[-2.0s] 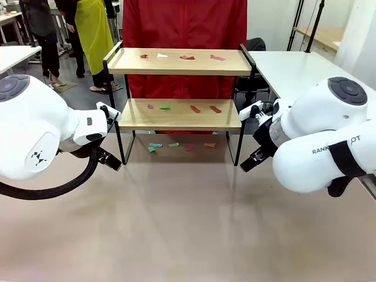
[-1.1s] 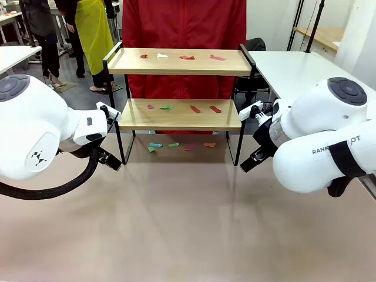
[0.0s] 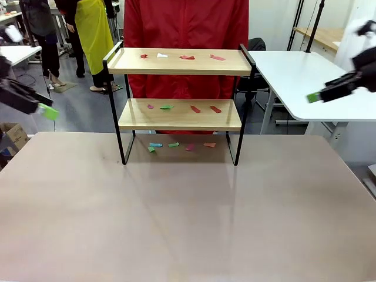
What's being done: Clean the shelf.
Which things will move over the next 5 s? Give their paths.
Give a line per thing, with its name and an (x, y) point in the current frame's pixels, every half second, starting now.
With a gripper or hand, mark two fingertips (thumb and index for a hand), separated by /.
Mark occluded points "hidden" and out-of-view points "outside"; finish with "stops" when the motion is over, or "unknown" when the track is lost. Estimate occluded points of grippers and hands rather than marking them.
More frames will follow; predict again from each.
turquoise microfiber duster: hidden hidden hidden hidden hidden hidden hidden hidden (119, 102) (105, 85) (107, 78)
human hand with red sleeve: outside outside outside outside outside outside outside outside (102, 110)/(107, 115) (89, 83)/(95, 96) (95, 75)/(98, 87)
robot's left gripper: (57, 118)/(53, 106) (28, 124)/(31, 109) (22, 122)/(24, 108) (23, 123)/(26, 109) (15, 122)/(22, 111) (5, 121)/(16, 107) outside/(10, 103) outside/(4, 103) stops
robot's right gripper: (324, 88)/(307, 98) (369, 101)/(358, 109) (369, 110)/(360, 117) (371, 111)/(362, 117) (356, 110)/(352, 119) (358, 101)/(354, 111) (361, 96)/(357, 107) stops

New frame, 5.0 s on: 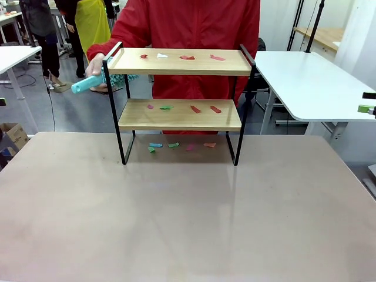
turquoise microfiber duster: (107, 78) (104, 72) (103, 68) (102, 67) (100, 66) (100, 66) (99, 66) (99, 67) (98, 67) (98, 68) (95, 68)
human hand with red sleeve: (95, 75)/(98, 87) (92, 73)/(96, 86) (90, 72)/(96, 85) (90, 71)/(95, 85) (88, 71)/(94, 84) (87, 72)/(93, 85) (86, 72)/(92, 85) (86, 72)/(92, 86) (86, 73)/(92, 87) (86, 74)/(92, 87) (83, 75)/(89, 89)
robot's left gripper: outside/(5, 103) outside/(5, 103) outside/(2, 90) outside (44, 31)/(23, 27) (59, 48)/(33, 44) (61, 50)/(35, 45) (77, 68)/(48, 62) (85, 82)/(58, 77) (80, 88)/(73, 87) (76, 88)/(75, 88)

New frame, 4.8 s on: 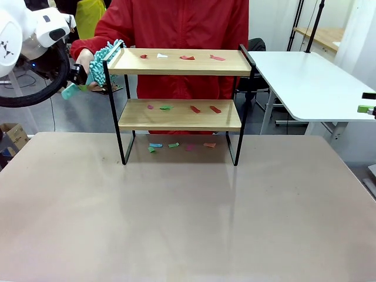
turquoise microfiber duster: (97, 68) (92, 69) (88, 69) (88, 70) (88, 71) (67, 76) (32, 93) (33, 129) (33, 157) (34, 162) (34, 162)
human hand with red sleeve: (85, 74)/(91, 87) (80, 76)/(86, 92) (84, 89)/(91, 102) (118, 117)/(122, 121) outside outside outside outside outside outside outside
robot's left gripper: (82, 89)/(69, 86) (75, 89)/(71, 88) (71, 88)/(67, 87) (72, 89)/(68, 89) (72, 89)/(68, 89) (60, 90)/(56, 89) outside outside outside outside outside

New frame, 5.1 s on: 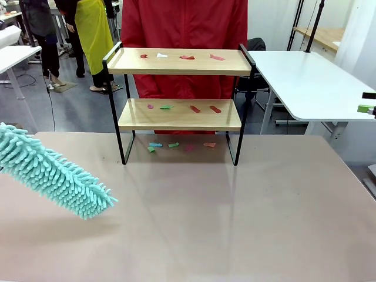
turquoise microfiber duster: (34, 162) (34, 162) (34, 162) (34, 162) (75, 150) (116, 138) (147, 134) (162, 142) (177, 150) (184, 150) (189, 149)
robot's left gripper: outside outside outside outside outside (16, 157)/(18, 153) (94, 143)/(94, 141) (104, 148)/(103, 145) (131, 162)/(130, 159) (146, 159)/(143, 158) (171, 161)/(167, 160)

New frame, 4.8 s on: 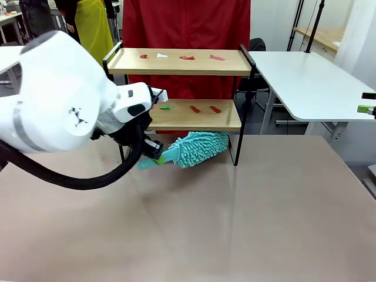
turquoise microfiber duster: (189, 150) (189, 146) (196, 143) (205, 142) (209, 143) (211, 147) (209, 147) (194, 145) (174, 145) (152, 145) (142, 145)
robot's left gripper: (162, 161)/(159, 160) (176, 161)/(172, 160) (184, 157)/(180, 157) (197, 155)/(193, 155) (210, 162)/(206, 161) (215, 169)/(212, 168) (216, 169)/(212, 168) (201, 165)/(197, 165) (180, 165)/(176, 165) (152, 164)/(148, 163) (126, 166)/(122, 166)

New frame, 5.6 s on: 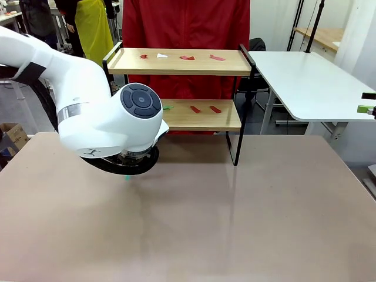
turquoise microfiber duster: (139, 146) (147, 146) (159, 151) (189, 162) (178, 167) (167, 171) (170, 167) (172, 164) (174, 160) (176, 157) (178, 153)
robot's left gripper: (131, 166)/(127, 166) (142, 157)/(138, 157) (145, 168)/(141, 167) (162, 187)/(159, 186) (124, 199)/(122, 197) (129, 200)/(127, 198) (119, 197)/(117, 194) (115, 187)/(114, 184) (115, 187)/(114, 184) (112, 186)/(111, 183) (127, 175)/(125, 172)

